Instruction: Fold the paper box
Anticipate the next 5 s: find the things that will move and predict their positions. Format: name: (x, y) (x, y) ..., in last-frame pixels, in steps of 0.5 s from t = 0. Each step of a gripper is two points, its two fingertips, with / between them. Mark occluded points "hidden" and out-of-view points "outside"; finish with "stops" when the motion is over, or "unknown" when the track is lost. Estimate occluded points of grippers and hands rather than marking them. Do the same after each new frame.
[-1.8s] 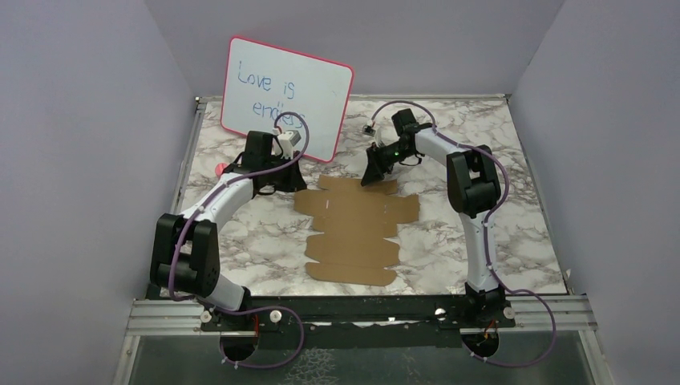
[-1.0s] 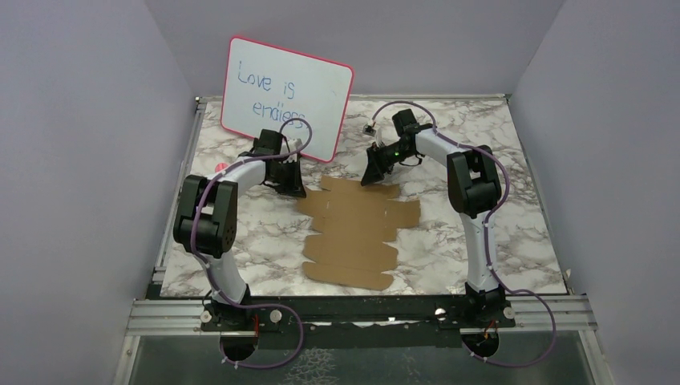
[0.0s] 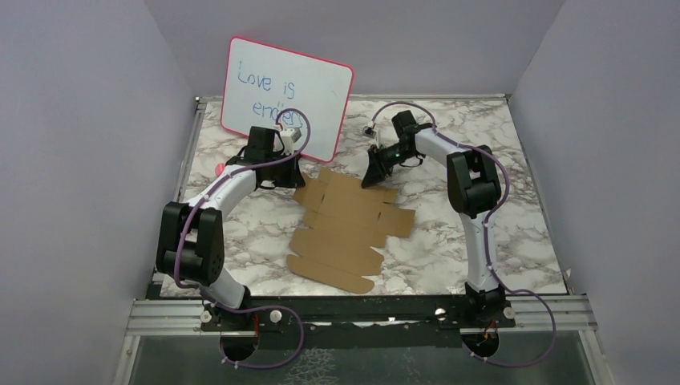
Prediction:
brown cardboard box: (346, 229) (349, 224) (352, 221) (355, 220) (356, 216) (358, 212) stops
robot's left gripper: (304, 183)/(304, 183) (305, 181)/(306, 181) (297, 179)/(305, 179) (292, 180)/(309, 177) (294, 161)/(311, 156) (308, 152)/(323, 145) (308, 168)/(322, 157) (310, 166)/(322, 153) (302, 162)/(316, 150) (315, 160)/(325, 153) (321, 170)/(329, 166)
robot's right gripper: (362, 186)/(363, 183) (362, 185)/(362, 185) (365, 173)/(365, 173) (366, 177)/(366, 177) (367, 169)/(367, 169) (366, 171)/(366, 171) stops

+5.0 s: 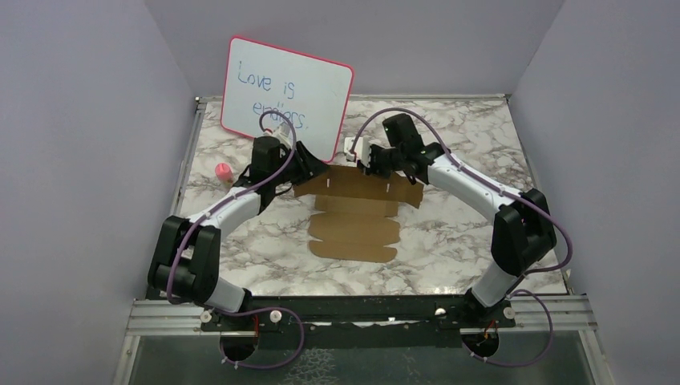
robot's left gripper: (321, 170)/(329, 166) (312, 176)/(324, 171) (301, 193)/(314, 188) (315, 199)/(328, 195) (328, 199)/(338, 196) (332, 199)/(339, 199) (327, 190)/(336, 191) (320, 165)/(324, 165) (330, 177)/(332, 177) (327, 177)/(331, 177) (298, 171)/(311, 172)

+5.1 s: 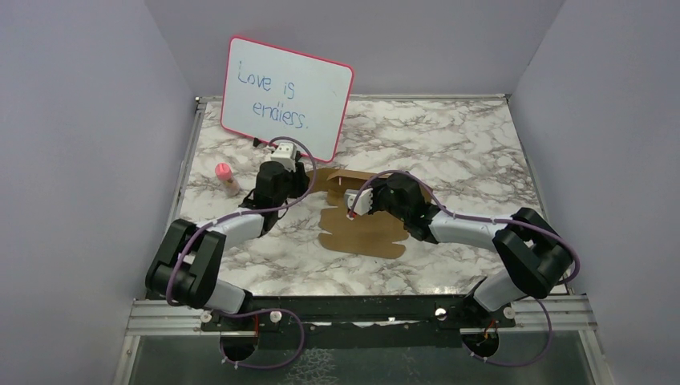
robot's left gripper: (296, 176)/(309, 178) (310, 179)/(312, 180) (319, 184)/(319, 184) (328, 187)/(328, 187) (334, 195)/(334, 195) (332, 212)/(333, 213) (324, 197)/(337, 202) (276, 178)/(292, 176) (287, 169)/(302, 169) (312, 180)/(319, 182) (323, 186)/(328, 188)

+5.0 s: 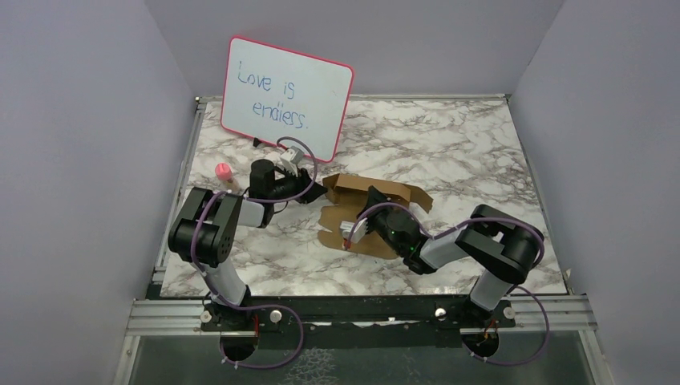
robot's left gripper: (322, 185)/(327, 188) (332, 190)/(335, 193) (332, 190)/(339, 196) (329, 187)/(338, 194) (330, 185)/(341, 191) (327, 181)/(339, 187) (324, 179)/(337, 182) (323, 182)/(332, 182) (319, 182)/(332, 180) (317, 183)/(333, 179) (305, 188)/(327, 186)
robot's right gripper: (368, 187)/(368, 187) (368, 188)/(368, 188) (367, 190)/(367, 190) (367, 190)/(367, 190) (365, 190)/(365, 190) (364, 191)/(364, 191) (363, 191)/(363, 191) (360, 192)/(360, 192) stops

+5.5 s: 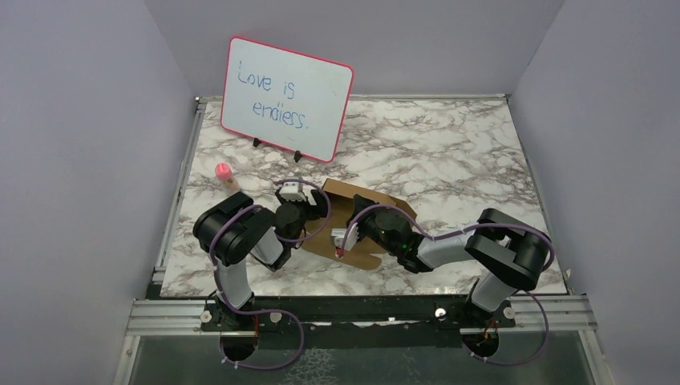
robot's left gripper: (304, 191)/(326, 192) (302, 196)/(325, 196) (310, 192)/(330, 192) (316, 191)/(325, 190) (311, 189)/(325, 186) (309, 194)/(326, 194) (312, 192)/(332, 195) (317, 189)/(328, 190) (316, 188)/(323, 187) (312, 180)/(318, 179) (305, 183)/(312, 181)
robot's right gripper: (355, 195)/(355, 195) (355, 195)/(355, 195) (355, 195)/(355, 195) (354, 194)/(354, 194) (354, 194)/(354, 194) (355, 196)/(355, 196) (355, 196)/(355, 196) (354, 196)/(354, 196) (351, 196)/(351, 196) (346, 191)/(346, 191) (339, 194)/(339, 194)

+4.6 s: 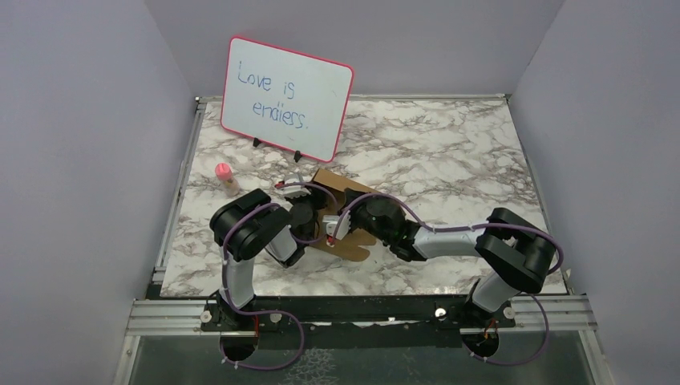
brown cardboard box: (345, 216) (345, 220) (344, 222) (344, 222) (340, 222) (334, 222) (331, 222) (331, 222) (332, 222) (335, 221) (343, 220)
robot's left gripper: (311, 180)/(317, 178) (305, 184)/(312, 181) (302, 194)/(315, 190) (297, 193)/(319, 191) (286, 189)/(312, 188) (273, 184)/(299, 177) (295, 180)/(311, 172) (304, 184)/(311, 180) (307, 186)/(311, 184) (306, 192)/(310, 189) (310, 195)/(314, 192)
robot's right gripper: (344, 191)/(344, 191) (339, 195)/(339, 195) (338, 196)/(338, 196) (338, 196)/(338, 195) (340, 201)/(340, 193) (342, 203)/(345, 188) (345, 192)/(363, 172) (351, 198)/(372, 187) (350, 203)/(369, 197) (354, 199)/(372, 197) (360, 188)/(372, 189)

